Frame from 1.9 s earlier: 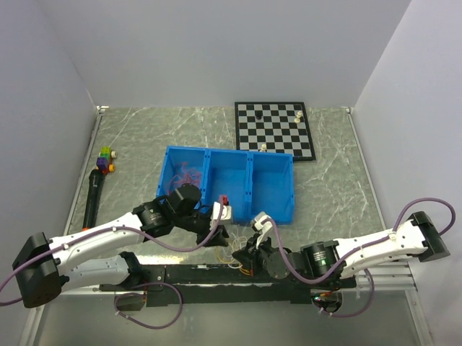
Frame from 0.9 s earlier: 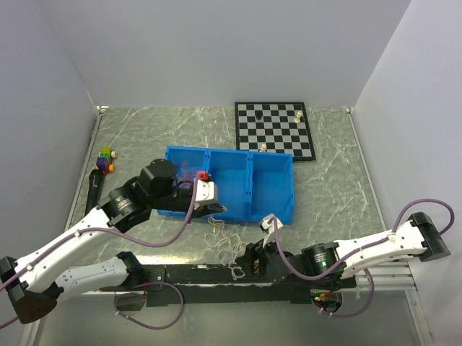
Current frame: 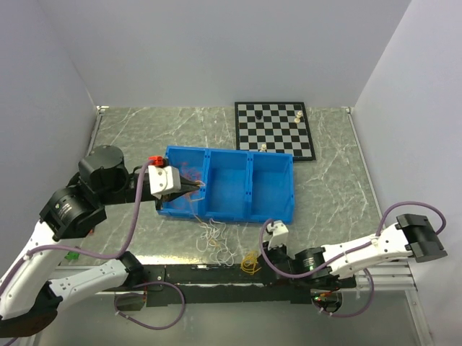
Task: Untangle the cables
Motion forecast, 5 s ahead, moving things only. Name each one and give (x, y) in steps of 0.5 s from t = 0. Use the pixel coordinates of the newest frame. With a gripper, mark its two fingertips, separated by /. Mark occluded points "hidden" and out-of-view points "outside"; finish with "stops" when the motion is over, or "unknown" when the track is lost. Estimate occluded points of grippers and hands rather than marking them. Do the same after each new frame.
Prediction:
short coiled orange cable: (250, 264) (251, 233) (250, 200) (242, 195) (234, 191) stops
long orange cable: (204, 218) (198, 232) (199, 233) (198, 230) (198, 227) (197, 213) (195, 199) (195, 158) (229, 143) (232, 163) (232, 175)
long white cable: (213, 237) (210, 243) (209, 244) (209, 244) (209, 244) (208, 242) (209, 238) (216, 243) (227, 248) (235, 254) (236, 254)
short white cable: (223, 253) (218, 257) (218, 257) (218, 257) (218, 257) (216, 256) (216, 251) (222, 258) (234, 264) (240, 270) (241, 270)
robot's left gripper: (200, 186)/(200, 186) (196, 200)/(196, 200) (198, 206)/(198, 206) (197, 205)/(197, 205) (196, 199)/(196, 199) (199, 190)/(199, 190) (195, 179)/(195, 179) (178, 135)/(178, 135) (212, 118)/(212, 118) (231, 139)/(231, 139) (228, 151)/(231, 156)
robot's right gripper: (258, 259)/(258, 259) (265, 218)/(265, 218) (261, 179)/(261, 179) (240, 163)/(240, 163) (227, 181)/(247, 176) (206, 257)/(220, 239) (206, 250)/(207, 249) (229, 261)/(229, 261) (246, 271)/(246, 271) (251, 265)/(251, 265) (251, 262)/(251, 262)

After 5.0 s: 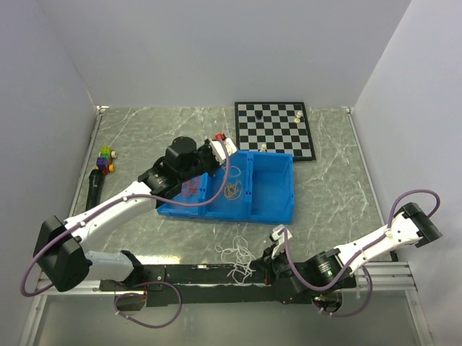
long white cable: (236, 254) (238, 252) (247, 248) (253, 250) (252, 254) (253, 253) (232, 244) (228, 246) (225, 230) (207, 175) (165, 120)
short white cable: (241, 270) (243, 267) (252, 261) (255, 261) (256, 266) (257, 267) (253, 265) (248, 264) hidden hidden (270, 270)
robot's left gripper: (228, 151)/(231, 156) (231, 164)/(236, 192) (227, 225)/(219, 252) (237, 226)/(230, 253) (238, 240)/(237, 243) (236, 240)/(236, 240) (223, 225)/(223, 225) (221, 221)/(221, 221) (212, 204)/(212, 204) (178, 117)/(178, 117) (91, 32)/(91, 32)
robot's right gripper: (251, 262)/(251, 262) (253, 260)/(253, 260) (262, 253)/(262, 253) (266, 254)/(266, 254) (262, 256)/(262, 256) (267, 254)/(267, 254) (266, 255)/(283, 251) (247, 263)/(266, 255) (243, 265)/(246, 263) (254, 269)/(254, 269) (261, 254)/(261, 254)

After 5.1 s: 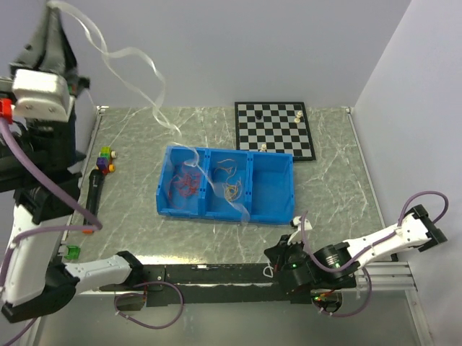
long white cable: (154, 108) (48, 90) (135, 131) (157, 155) (172, 157) (178, 167) (222, 168) (272, 174) (272, 163) (269, 171) (268, 179)
short white cable: (270, 270) (261, 260) (277, 199) (264, 167) (269, 182) (267, 198) stops
robot's left gripper: (54, 0)/(54, 0) outside (116, 65)/(116, 65) (139, 94)/(139, 94) (142, 102)/(142, 102) (163, 111)/(163, 111) (226, 115)/(226, 115) (280, 142)/(280, 142) (289, 117)/(289, 117) (288, 126)/(288, 126) (292, 139)/(292, 139)
robot's right gripper: (266, 251)/(266, 251) (266, 241)/(266, 241) (286, 166)/(286, 166) (271, 145)/(271, 145) (276, 158)/(276, 158) (263, 176)/(275, 177) (284, 156)/(304, 162) (311, 169)/(329, 180) (310, 172)/(329, 183) (311, 173)/(329, 183) (315, 173)/(333, 184)

